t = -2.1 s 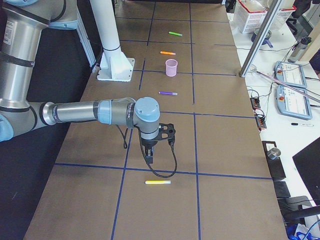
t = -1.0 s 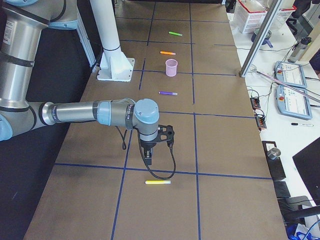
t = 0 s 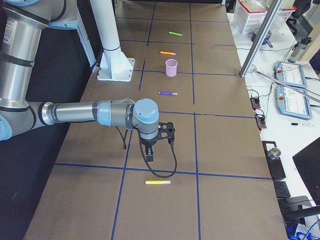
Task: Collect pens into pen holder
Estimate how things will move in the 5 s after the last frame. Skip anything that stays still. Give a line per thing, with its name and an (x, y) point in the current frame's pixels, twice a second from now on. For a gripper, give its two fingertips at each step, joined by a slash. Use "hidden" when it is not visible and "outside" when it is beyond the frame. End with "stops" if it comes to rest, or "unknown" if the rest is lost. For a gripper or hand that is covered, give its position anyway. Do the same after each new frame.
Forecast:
green highlighter pen: (175, 34) (175, 34) (175, 34) (175, 34) (175, 34) (175, 34) (175, 35) (175, 38) (175, 40) (175, 45) (176, 52)
robot's left gripper: outside/(169, 0) (176, 12)/(171, 14) (177, 25)/(172, 29) (178, 31)/(174, 36) (178, 34)/(175, 38) (177, 36)/(175, 37) (177, 36)/(176, 37) (179, 36)/(178, 37) (176, 42)/(176, 43) (171, 49)/(170, 50) (173, 52)/(172, 53)

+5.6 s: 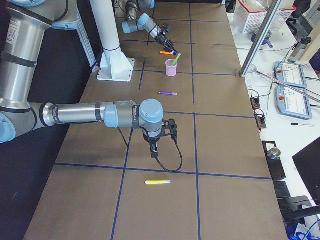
green highlighter pen: (176, 59) (175, 62) (173, 65) (172, 68) (172, 68) (172, 68) (172, 68) (172, 68) (172, 68) (172, 68) hidden
yellow highlighter pen: (158, 182) (158, 182) (158, 182) (158, 182) (158, 182) (158, 182) (158, 182) (158, 182) (159, 181) (161, 180) (167, 154)
robot's left gripper: (176, 55)/(176, 56) (177, 51)/(175, 54) (179, 47)/(177, 50) (179, 44)/(177, 46) (179, 43)/(177, 46) (181, 42)/(179, 46) (183, 39)/(181, 44) (182, 36)/(180, 42) stops
robot's right gripper: (151, 138)/(154, 154) (152, 144)/(154, 161) (157, 161)/(159, 178) (159, 168)/(159, 185) (159, 169)/(159, 185) (160, 171)/(160, 186) (160, 173)/(160, 187) (160, 176)/(159, 187) (159, 178)/(159, 186) (162, 179)/(162, 182) (172, 160)/(172, 163)

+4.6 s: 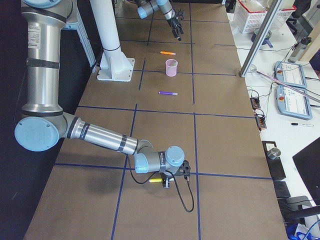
yellow highlighter pen: (162, 180) (169, 146) (176, 111) (177, 84) (175, 66) (174, 55) (173, 61) (173, 65) stops
robot's left gripper: (182, 36)/(180, 42) (183, 34)/(180, 40) (182, 33)/(179, 40) (181, 34)/(177, 41) (180, 35)/(176, 41) (179, 35)/(176, 42) (179, 35)/(176, 42) (176, 38)/(172, 44) (173, 43)/(170, 49) (173, 45)/(171, 51) (173, 49)/(171, 54)
robot's right gripper: (163, 178)/(163, 181) (175, 151)/(175, 154) (180, 112)/(181, 114) (179, 75)/(179, 77) (175, 56)/(175, 58) (174, 53)/(174, 55) (176, 54)/(176, 57) (174, 48)/(174, 57) (172, 42)/(171, 52) (171, 47)/(170, 58) (174, 53)/(172, 65)

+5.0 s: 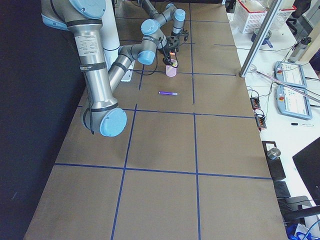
orange highlighter pen: (168, 53) hidden hidden hidden hidden hidden (172, 49) (173, 50) (174, 50) hidden hidden
robot's left gripper: (173, 48)/(171, 54) (172, 53)/(171, 57) (172, 54)/(171, 56) (171, 55)/(171, 56) (173, 49)/(172, 50) (172, 47)/(172, 47) (174, 50)/(174, 50) (176, 50)/(175, 51) (176, 51)/(176, 52) (176, 47)/(175, 50) (178, 45)/(176, 49)
robot's right gripper: (173, 52)/(172, 64) (174, 55)/(172, 68) (174, 55)/(173, 68) (174, 55)/(173, 68) (175, 55)/(173, 69) (175, 58)/(173, 71) (173, 67)/(171, 79) (172, 73)/(170, 85) (171, 74)/(169, 86) (168, 79)/(166, 90) (169, 85)/(167, 94)

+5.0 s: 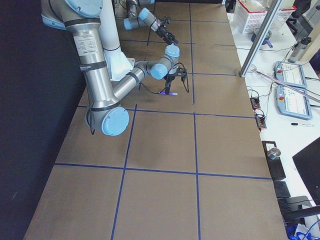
purple highlighter pen: (168, 93) (168, 93) (168, 93) (168, 92) (169, 89) (170, 87) (170, 76) (171, 63) (172, 52) (174, 54) (173, 59)
robot's left gripper: (178, 45)/(176, 48) (176, 46)/(174, 50) (176, 46)/(174, 50) (176, 46)/(174, 50) (176, 46)/(174, 50) (176, 46)/(174, 50) (176, 43)/(173, 47) (181, 39)/(179, 42) (183, 36)/(181, 39) stops
robot's right gripper: (168, 84)/(167, 94) (172, 89)/(171, 97) (171, 90)/(170, 97) (169, 91)/(169, 96) (169, 92)/(169, 94) (171, 84)/(171, 86) (174, 66)/(173, 68) (175, 55)/(175, 57) (173, 53)/(173, 54) (176, 54)/(175, 56) (174, 54)/(174, 57)

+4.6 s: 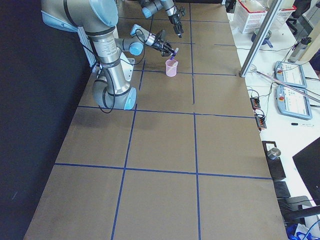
purple highlighter pen: (174, 55) (173, 60) (173, 66) hidden (173, 67) stops
robot's left gripper: (183, 35)/(181, 39) (183, 35)/(181, 40) (183, 34)/(180, 39) (184, 28)/(180, 34) (185, 16)/(180, 21) (182, 7)/(179, 11) outside/(180, 4) outside/(177, 1) stops
robot's right gripper: (176, 54)/(175, 56) (174, 53)/(173, 57) (174, 52)/(173, 59) (177, 70)/(178, 76) (181, 96)/(183, 104) (180, 127)/(182, 138) (167, 138)/(168, 155) (161, 149)/(163, 167) (160, 152)/(160, 170) (159, 157)/(159, 175) (160, 158)/(161, 176)

